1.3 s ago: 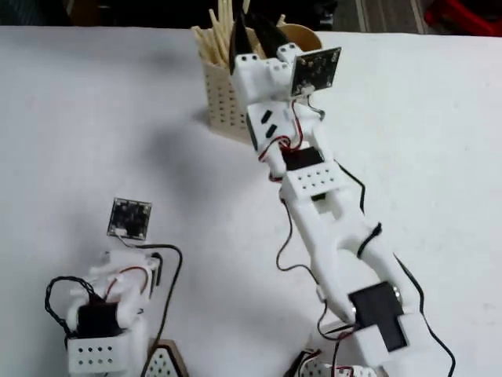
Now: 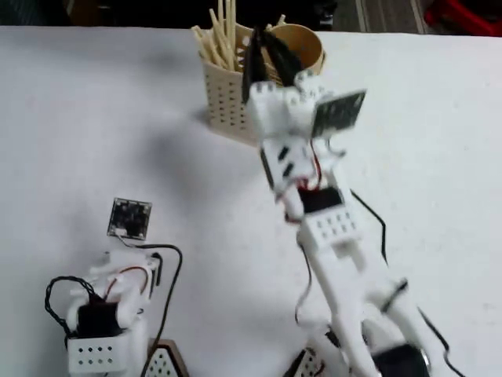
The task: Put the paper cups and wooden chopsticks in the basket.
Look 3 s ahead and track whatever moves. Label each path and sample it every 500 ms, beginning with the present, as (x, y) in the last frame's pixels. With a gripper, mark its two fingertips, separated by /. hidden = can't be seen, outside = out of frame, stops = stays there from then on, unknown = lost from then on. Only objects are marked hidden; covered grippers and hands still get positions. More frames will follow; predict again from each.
right gripper: (256, 27)/(264, 31) (268, 91)/(275, 92) (279, 154)/(286, 154) (289, 208)/(295, 207) (290, 230)/(296, 228) (292, 251)/(298, 248) (293, 268)/(299, 264)

